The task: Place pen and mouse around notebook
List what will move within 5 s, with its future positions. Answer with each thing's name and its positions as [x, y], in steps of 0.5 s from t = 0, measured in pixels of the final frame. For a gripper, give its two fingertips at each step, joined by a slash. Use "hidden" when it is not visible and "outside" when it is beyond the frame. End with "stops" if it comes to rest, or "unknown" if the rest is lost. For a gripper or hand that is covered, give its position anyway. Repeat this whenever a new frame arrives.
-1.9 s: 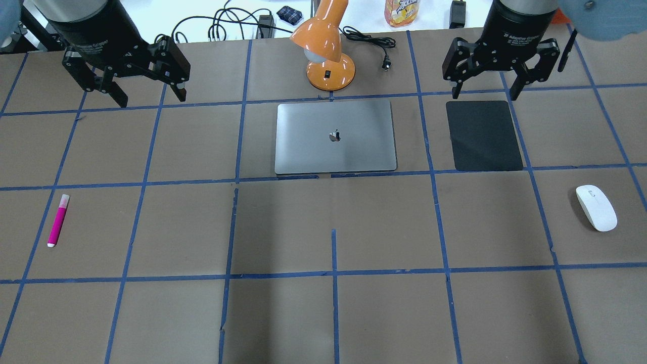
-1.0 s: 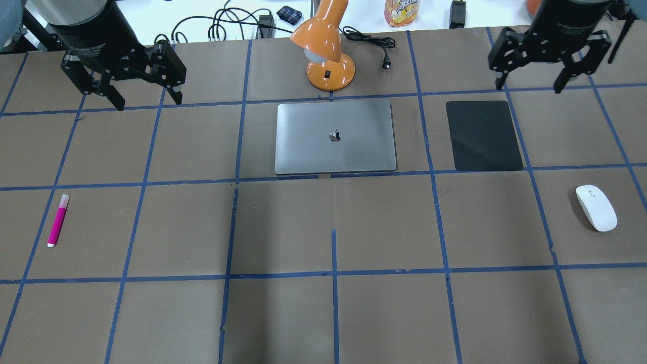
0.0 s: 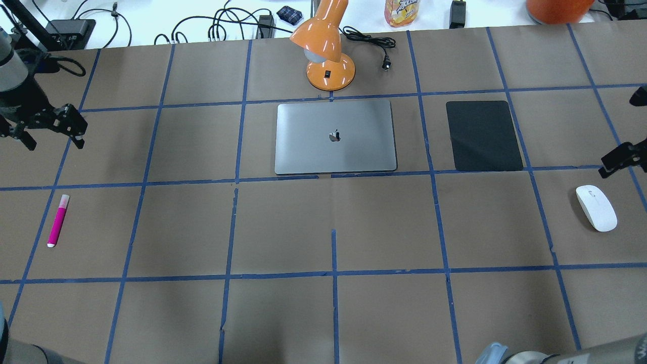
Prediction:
pink marker pen: [59, 220] [59, 220] [59, 220] [59, 220] [58, 220] [57, 220] [62, 211] [84, 203] [144, 199] [206, 201] [262, 207]
white computer mouse: [596, 207] [596, 207] [596, 207] [596, 207] [569, 179] [542, 151] [511, 137] [492, 131] stops
robot's left gripper: [37, 148]/[81, 146] [24, 180]/[62, 179] [38, 203]/[71, 202] [46, 212]/[78, 212] [48, 224]/[71, 223] [54, 225]/[65, 225] [52, 217]/[61, 217] [80, 209]/[91, 206] [135, 205]/[145, 200] [219, 203]/[227, 196] [284, 214]/[289, 205]
robot's right gripper: [604, 173]/[643, 167] [585, 200]/[618, 192] [576, 207]/[607, 199] [581, 206]/[602, 201] [582, 187]/[605, 182] [523, 145]/[546, 144] [483, 124]/[505, 124] [479, 125]/[501, 126] [477, 117]/[512, 117] [472, 94]/[515, 93] [461, 96]/[510, 94]

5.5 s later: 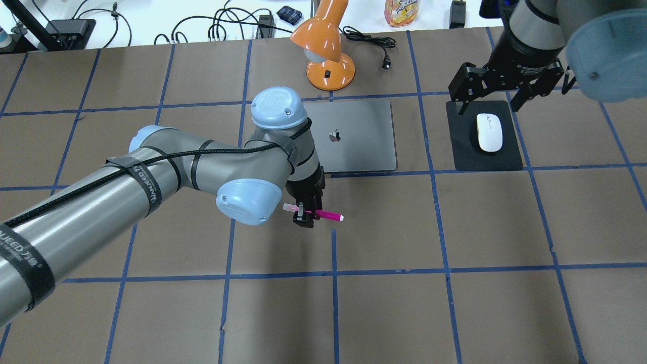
pink marker pen: [313, 212] [320, 212] [326, 212] stops
robot's left gripper: [316, 220]/[318, 211] [328, 211]/[329, 202] [332, 215]/[333, 206] [332, 218]/[334, 204] [303, 197]/[316, 170] [213, 156]/[245, 132] [155, 129]/[203, 112] [144, 128]/[195, 121] stops
robot's right gripper: [460, 111]/[510, 108] [461, 109]/[512, 107] [461, 109]/[512, 107] [460, 98]/[510, 95] [460, 97]/[510, 94] [460, 105]/[511, 103] [461, 108]/[512, 108] [463, 109]/[516, 111] [461, 106]/[513, 108] stops

